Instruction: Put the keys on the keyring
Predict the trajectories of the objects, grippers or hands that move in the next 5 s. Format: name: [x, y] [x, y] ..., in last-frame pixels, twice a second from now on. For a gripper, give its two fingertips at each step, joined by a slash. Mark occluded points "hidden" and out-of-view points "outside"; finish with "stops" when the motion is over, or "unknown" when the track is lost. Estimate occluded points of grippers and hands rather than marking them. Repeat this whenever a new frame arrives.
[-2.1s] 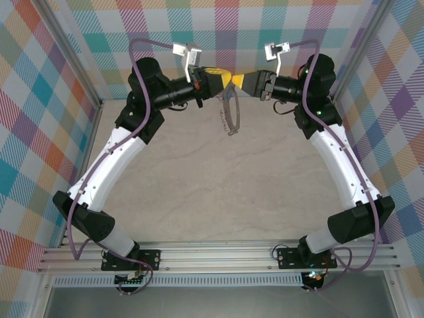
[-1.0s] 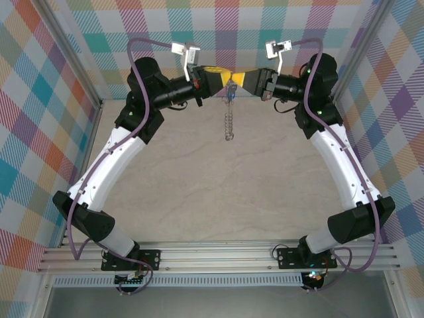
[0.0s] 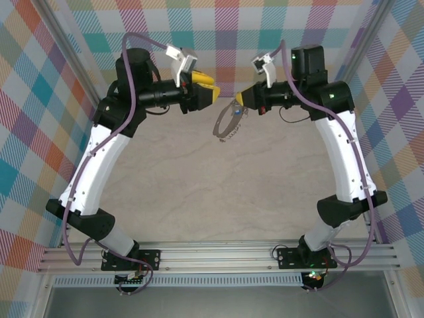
metal oval plate with keyrings: [229, 121] [222, 130] [221, 133] [223, 133] [229, 124] [230, 110] [227, 98] [228, 98] [227, 93] [219, 91] [230, 95]
key with blue tag: [237, 110] [229, 121] [227, 121] [227, 120] [231, 114] [232, 99] [228, 83] [228, 81] [227, 82] [224, 81] [232, 80]
robot's left gripper: [213, 81]/[218, 90] [218, 97]/[221, 102] [222, 101]/[225, 105] [227, 102]/[228, 105] [230, 99]/[230, 99] [227, 81]/[227, 81] [227, 65]/[227, 65] [229, 63]/[229, 63] [229, 64]/[229, 64] [228, 62]/[228, 62] [229, 66]/[229, 66]
robot's right gripper: [237, 97]/[237, 97] [233, 107]/[233, 107] [231, 106]/[231, 106] [230, 105]/[230, 105] [229, 101]/[232, 97] [248, 90]/[254, 87] [243, 83]/[246, 81] [232, 78]/[234, 76] [229, 79]/[229, 79] [224, 78]/[224, 78] [244, 75]/[247, 73]

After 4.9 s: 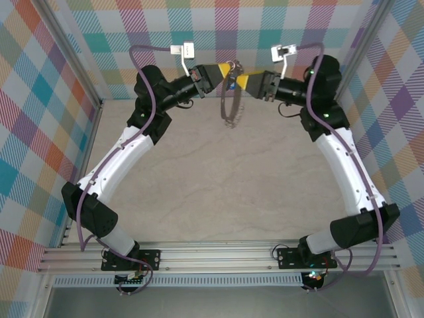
metal oval plate with keyrings: [233, 94] [221, 97] [228, 97] [231, 99] [229, 100] [233, 114] [235, 112] [235, 111] [233, 111] [234, 111] [237, 114]
key with blue tag: [232, 80] [233, 80] [231, 81] [227, 81] [233, 86] [237, 96] [235, 96] [233, 96] stops
robot's left gripper: [229, 66]/[229, 66] [229, 66]/[229, 66] [229, 66]/[229, 66] [229, 65]/[229, 65] [220, 66]/[224, 68] [216, 63]/[219, 67] [227, 73]/[229, 76] [224, 71]/[228, 75] [226, 72]/[229, 76] [230, 75]/[233, 78] [230, 75]/[233, 79]
robot's right gripper: [237, 80]/[240, 78] [242, 61]/[244, 62] [234, 63]/[234, 64] [232, 64]/[232, 64] [234, 69]/[234, 69] [236, 80]/[236, 80] stops

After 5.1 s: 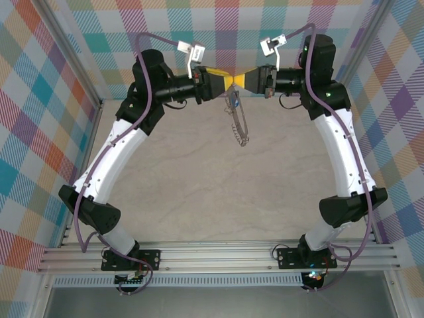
metal oval plate with keyrings: [237, 115] [234, 113] [234, 112] [235, 109] [235, 99] [227, 93] [225, 87] [227, 89] [233, 97] [235, 99] [237, 100]
key with blue tag: [235, 100] [235, 99] [235, 98] [235, 94] [236, 84] [237, 83] [232, 81] [233, 81] [239, 83] stops
robot's left gripper: [229, 76]/[233, 80] [232, 78]/[233, 80] [234, 81]/[234, 81] [235, 75]/[235, 75] [234, 63]/[234, 63] [236, 63]/[236, 63] [235, 61]/[235, 61] [234, 60]/[234, 60] [237, 64]/[237, 64] [237, 61]/[237, 61] [237, 60]/[237, 60]
robot's right gripper: [234, 80]/[234, 80] [235, 82]/[235, 82] [235, 81]/[235, 81] [250, 81]/[253, 80] [247, 81]/[248, 79] [235, 80]/[236, 79] [236, 80]/[236, 80] [226, 76]/[226, 76] [232, 89]/[235, 87] [251, 79]/[253, 77] [248, 67]/[249, 67]

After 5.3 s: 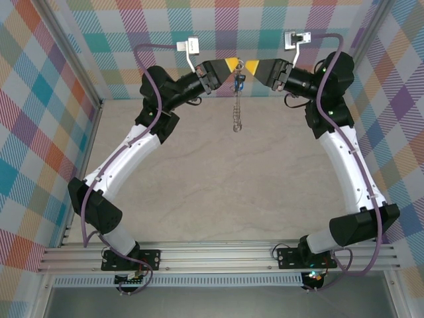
metal oval plate with keyrings: [237, 101] [238, 99] [241, 105] [237, 116] [236, 118] [235, 121] [238, 115] [240, 108] [238, 103] [236, 98] [231, 93]
key with blue tag: [240, 81] [241, 81] [244, 85] [242, 97] [241, 100] [241, 103] [242, 97] [244, 89] [244, 88] stops
robot's left gripper: [237, 60]/[237, 60] [237, 61]/[237, 61] [233, 61]/[236, 64] [228, 75]/[232, 80] [234, 84]/[237, 87] [238, 85]/[240, 88] [242, 85]/[242, 85] [243, 73]/[243, 73] [243, 66]/[243, 66] stops
robot's right gripper: [246, 64]/[247, 64] [241, 65]/[241, 65] [247, 68]/[247, 68] [245, 87]/[245, 87] [244, 90]/[244, 90] [243, 88]/[243, 88] [243, 87]/[243, 87] [260, 85]/[263, 83] [252, 87]/[253, 84] [244, 83]/[244, 81] [242, 84]/[242, 84]

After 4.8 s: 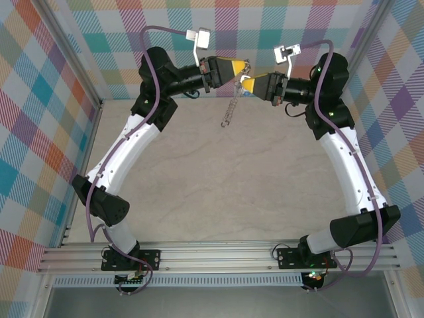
metal oval plate with keyrings: [235, 95] [225, 90] [232, 96] [238, 110] [240, 112] [242, 113] [239, 113] stops
key with blue tag: [244, 86] [239, 85] [242, 90] [255, 91] [255, 86] [252, 81] [251, 84] [254, 87] [253, 86] stops
robot's left gripper: [244, 64]/[244, 64] [244, 63]/[244, 63] [244, 67]/[244, 67] [243, 74]/[243, 74] [243, 76]/[243, 76] [243, 77]/[243, 77] [243, 78]/[243, 78] [242, 78]/[242, 78] [242, 77]/[242, 77] [241, 75]/[241, 75] [242, 79]/[242, 79]
robot's right gripper: [243, 83]/[243, 83] [235, 82]/[235, 82] [240, 88]/[240, 88] [255, 89]/[255, 89] [254, 81]/[254, 81] [252, 79]/[252, 79] [250, 84]/[250, 84] [253, 85]/[253, 85] [249, 81]/[249, 81] [246, 78]/[246, 78] [248, 81]/[248, 81]

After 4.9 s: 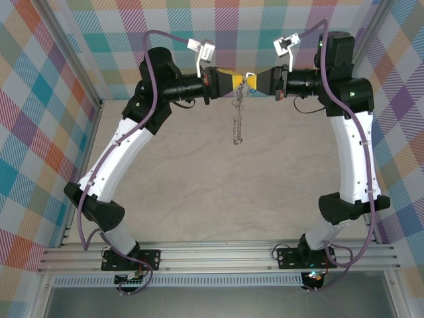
metal oval plate with keyrings: [238, 115] [242, 116] [241, 118] [233, 121] [225, 127] [223, 147] [224, 160] [226, 163] [227, 166] stops
key with blue tag: [251, 83] [250, 87] [246, 91] [237, 97] [230, 109] [231, 146] [237, 172] [235, 182] [231, 191] stops
robot's left gripper: [242, 78]/[242, 78] [243, 83]/[243, 83] [235, 89]/[242, 93] [203, 86]/[214, 87] [196, 89]/[208, 89] [193, 100]/[205, 98] [192, 105]/[203, 103] [190, 114]/[201, 112] [173, 122]/[193, 119] [138, 149]/[164, 149] [131, 162]/[154, 160]
robot's right gripper: [248, 81]/[248, 81] [246, 84]/[246, 84] [244, 92]/[244, 92] [239, 109]/[239, 109] [226, 102]/[226, 102] [230, 149]/[230, 149] [235, 171]/[235, 171] [232, 187]/[239, 191] [246, 167]/[261, 172] [282, 148]/[305, 153] [288, 157]/[311, 161]

